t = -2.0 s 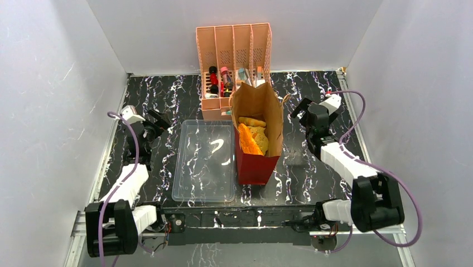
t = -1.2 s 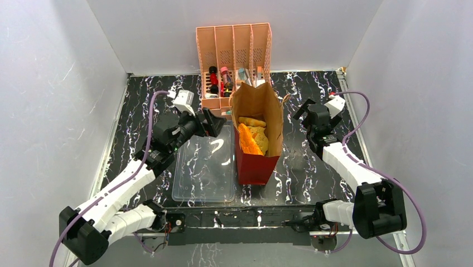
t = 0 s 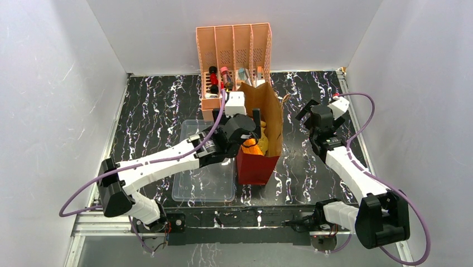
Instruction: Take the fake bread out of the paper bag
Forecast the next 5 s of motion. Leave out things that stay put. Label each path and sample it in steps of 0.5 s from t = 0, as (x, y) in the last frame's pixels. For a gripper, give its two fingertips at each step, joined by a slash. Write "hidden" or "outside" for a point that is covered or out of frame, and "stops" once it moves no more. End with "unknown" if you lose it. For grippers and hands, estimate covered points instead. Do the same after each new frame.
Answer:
red paper bag: (257, 135) (257, 135) (257, 135) (263, 129) (252, 116) (213, 107) (189, 101) (174, 111) (171, 117) (170, 121) (169, 124)
orange and yellow fake bread: (252, 139) (252, 139) (253, 139) (256, 128) (256, 117) hidden (178, 93) (166, 105) (166, 112) (165, 117) (162, 121)
clear plastic tray: (205, 160) (205, 160) (205, 160) (203, 161) (203, 162) (203, 162) (203, 162) (203, 162) (203, 162) (207, 166) (224, 163)
robot's left gripper: (231, 121)/(256, 122) (227, 122)/(251, 123) (239, 121)/(239, 121) (249, 102)/(249, 102) (234, 80)/(234, 80) (189, 67)/(189, 67) (159, 66)/(159, 66) (138, 77)/(138, 77) (136, 88)/(136, 88) (135, 92)/(135, 92) (131, 96)/(131, 96)
robot's right gripper: (302, 113)/(321, 124) (301, 112)/(320, 122) (302, 111)/(320, 122) (304, 112)/(322, 123) (301, 114)/(320, 125) (286, 111)/(305, 118) (244, 141)/(264, 141) (228, 160)/(247, 157) (226, 159)/(237, 158) (232, 159)/(232, 159) (252, 160)/(252, 160)

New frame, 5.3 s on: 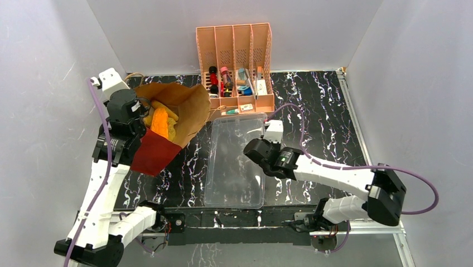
red paper bag: (169, 126) (169, 132) (171, 134) (176, 137) (183, 141) (189, 144) (191, 146) (191, 148) (190, 149) (183, 148) (181, 143)
orange and yellow fake bread: (160, 123) (162, 128) (166, 132) (172, 137) (182, 143) (186, 148) (187, 150) (187, 150) (187, 151) (180, 148) (178, 140)
clear plastic tray: (236, 160) (256, 141) (284, 110) (318, 91) (323, 96) (319, 103) (318, 109) (318, 113) stops
robot's left gripper: (129, 99)/(129, 99) (131, 103)/(131, 103) (133, 106)/(133, 106) (142, 109)/(142, 109) (155, 112)/(155, 112) (162, 118)/(162, 118) (165, 118)/(165, 118) (162, 120)/(162, 120) (160, 121)/(160, 121) (151, 121)/(151, 121) (144, 117)/(144, 117)
robot's right gripper: (264, 154)/(265, 154) (287, 139)/(288, 139) (311, 117)/(312, 117) (344, 104)/(344, 105) (342, 113)/(343, 113) (334, 123)/(334, 123) (332, 130)/(332, 130) (327, 124)/(329, 137) (324, 114)/(331, 132) (297, 99)/(313, 112) (278, 92)/(297, 99)

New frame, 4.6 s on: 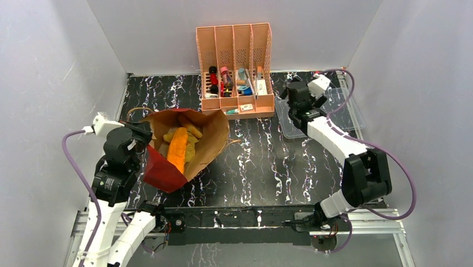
red paper bag: (182, 148) (181, 142) (184, 126) (183, 122) (183, 123) (184, 123) (184, 124) (184, 126) (185, 128) (186, 125) (187, 124)
orange and yellow fake bread: (179, 148) (177, 139) (180, 124) (181, 119) (182, 118) (182, 118) (182, 120) (182, 121) (182, 123) (183, 120) (185, 119)
robot's left gripper: (146, 122)/(146, 122) (147, 115)/(147, 115) (151, 103)/(151, 103) (156, 99)/(156, 99) (157, 98)/(157, 98) (153, 98)/(153, 98) (155, 102)/(155, 102) (152, 102)/(152, 102) (153, 103)/(153, 103) (153, 100)/(153, 100) (155, 98)/(155, 98)
robot's right gripper: (289, 93)/(306, 105) (276, 90)/(295, 97) (270, 88)/(289, 93) (264, 87)/(283, 89) (253, 94)/(269, 95) (225, 130)/(232, 129) (221, 127)/(229, 127) (230, 112)/(246, 115) (244, 129)/(254, 131) (242, 139)/(249, 140) (223, 137)/(223, 137)

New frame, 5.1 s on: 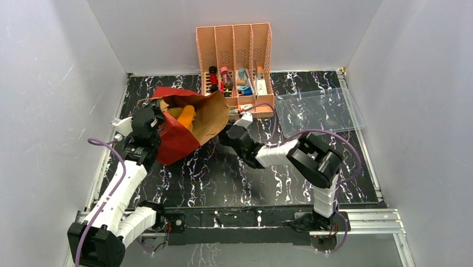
red paper bag: (188, 124) (184, 123) (178, 121) (158, 122) stops
orange and yellow fake bread: (186, 119) (182, 121) (176, 121) (160, 122) stops
robot's left gripper: (156, 98)/(156, 98) (160, 106)/(159, 105) (158, 108)/(154, 93) (143, 107)/(142, 90) (134, 111)/(134, 94) (129, 111)/(133, 92) (139, 99)/(149, 82) (151, 94)/(162, 79) stops
robot's right gripper: (218, 134)/(218, 134) (209, 121)/(209, 121) (202, 113)/(202, 113) (197, 111)/(197, 111) (198, 113)/(199, 113) (215, 86)/(230, 86) (246, 73)/(256, 74) (252, 82)/(259, 83) (253, 85)/(259, 86) (255, 86)/(258, 86) (257, 86)/(257, 86)

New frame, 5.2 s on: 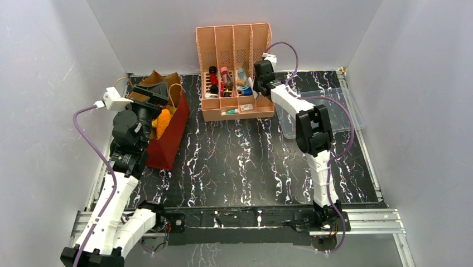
metal tongs: (252, 83) (255, 84) (256, 92) (254, 105) (242, 130) (234, 143) (238, 149) (246, 150) (246, 151) (245, 155) (247, 165)
robot's left gripper: (153, 97)/(164, 82) (153, 99)/(165, 85) (158, 101)/(170, 87) (166, 104)/(177, 91) (181, 115)/(193, 103) (209, 128)/(227, 121) (216, 139)/(236, 133) (221, 142)/(239, 135) (225, 142)/(236, 138) (234, 141)/(234, 141) (238, 149)/(238, 149)
robot's right gripper: (258, 87)/(258, 87) (261, 90)/(261, 90) (264, 94)/(264, 94) (262, 112)/(262, 112) (251, 146)/(251, 146) (247, 157)/(247, 157) (251, 165)/(251, 165) (256, 164)/(256, 164) (257, 166)/(257, 166) (256, 172)/(256, 172) (255, 170)/(257, 170)

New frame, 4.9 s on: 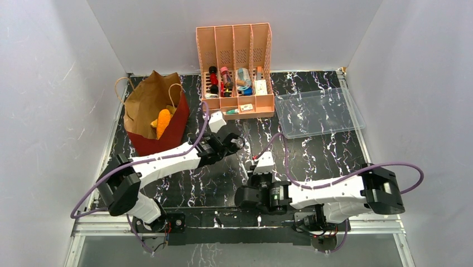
metal tongs: (246, 163) (250, 178) (249, 176) (249, 169) (253, 165) stops
robot's left gripper: (236, 146)/(236, 146) (239, 152)/(239, 152) (236, 150)/(236, 150) (221, 143)/(221, 142) (224, 142)/(230, 140) (221, 134)/(238, 129) (216, 108)/(238, 104) (180, 79)/(212, 77) (178, 73)/(211, 72) (160, 56)/(191, 51) (154, 58)/(177, 52)
robot's right gripper: (255, 173)/(257, 172) (253, 160)/(257, 160) (254, 157)/(255, 157) (264, 143)/(264, 143) (263, 144)/(263, 144) (263, 147)/(263, 147) (254, 147)/(265, 145) (246, 126)/(268, 124) (238, 114)/(259, 111) (245, 132)/(265, 128) (251, 137)/(271, 133)

